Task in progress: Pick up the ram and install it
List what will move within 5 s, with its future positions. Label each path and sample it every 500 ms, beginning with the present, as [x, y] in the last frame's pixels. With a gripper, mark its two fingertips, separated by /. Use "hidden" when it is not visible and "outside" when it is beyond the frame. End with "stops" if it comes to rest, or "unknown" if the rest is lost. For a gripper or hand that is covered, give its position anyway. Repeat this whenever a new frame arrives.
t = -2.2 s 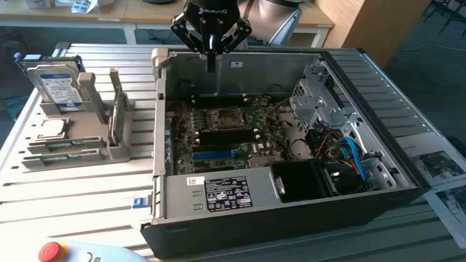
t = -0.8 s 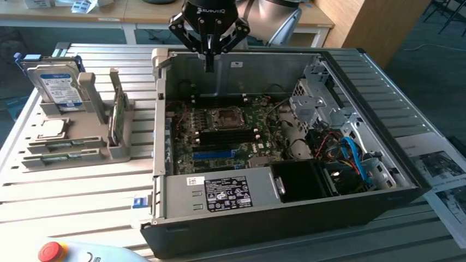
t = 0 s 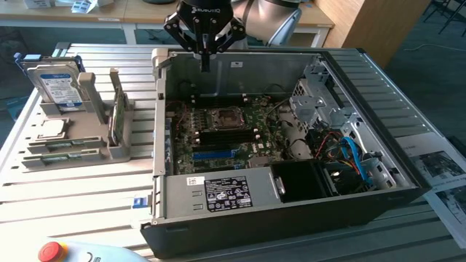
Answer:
gripper: [203, 70]/[203, 70] [201, 70]/[201, 70] [199, 70]/[199, 70] [197, 70]/[196, 70] [194, 69]/[194, 69] [192, 69]/[192, 69] [190, 69]/[190, 69] [188, 69]/[188, 69] [187, 69]/[186, 69] stops

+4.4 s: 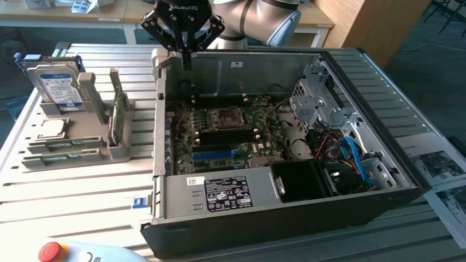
gripper: [185, 69]/[185, 69] [184, 68]/[183, 68] [182, 68]/[182, 68] [180, 68]/[180, 68] [177, 68]/[177, 68] [174, 68]/[174, 68] [171, 68]/[171, 68] [167, 67]/[167, 67] [163, 67]/[163, 67] [158, 67]/[158, 67] [153, 67]/[153, 67]

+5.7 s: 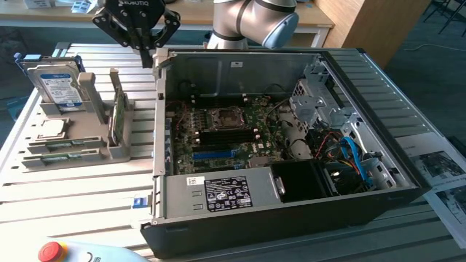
gripper: [146, 67]/[146, 66] [141, 66]/[141, 66] [137, 66]/[136, 66] [132, 66]/[132, 66] [127, 66]/[127, 66] [122, 66]/[122, 66] [116, 66]/[116, 66] [111, 66]/[111, 66] [105, 66]/[105, 66] [100, 66]/[99, 66] [94, 66]/[94, 66]

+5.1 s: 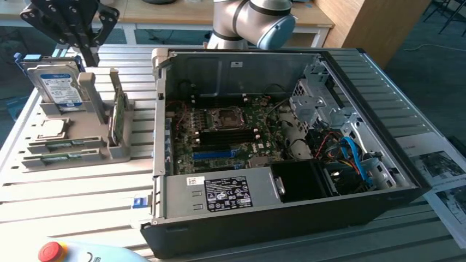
gripper: [93, 66]/[93, 66] [87, 66]/[87, 66] [81, 66]/[81, 66] [75, 66]/[75, 66] [69, 66]/[69, 66] [63, 65]/[63, 65] [57, 65]/[57, 65] [51, 65]/[51, 65] [43, 65]/[43, 65] stops

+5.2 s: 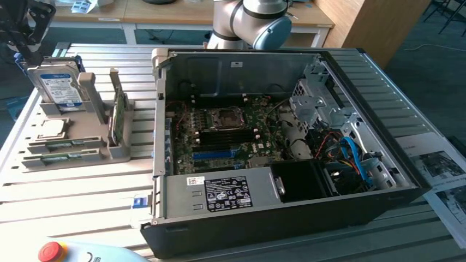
gripper: [39, 66]/[39, 66] [39, 66]/[39, 66] [40, 68]/[40, 68] [41, 70]/[41, 70] [42, 72]/[42, 72] [43, 74]/[43, 74] [44, 76]/[44, 76] [45, 78]/[45, 77] [45, 79]/[45, 79] [46, 81]/[46, 81] [47, 83]/[47, 83]

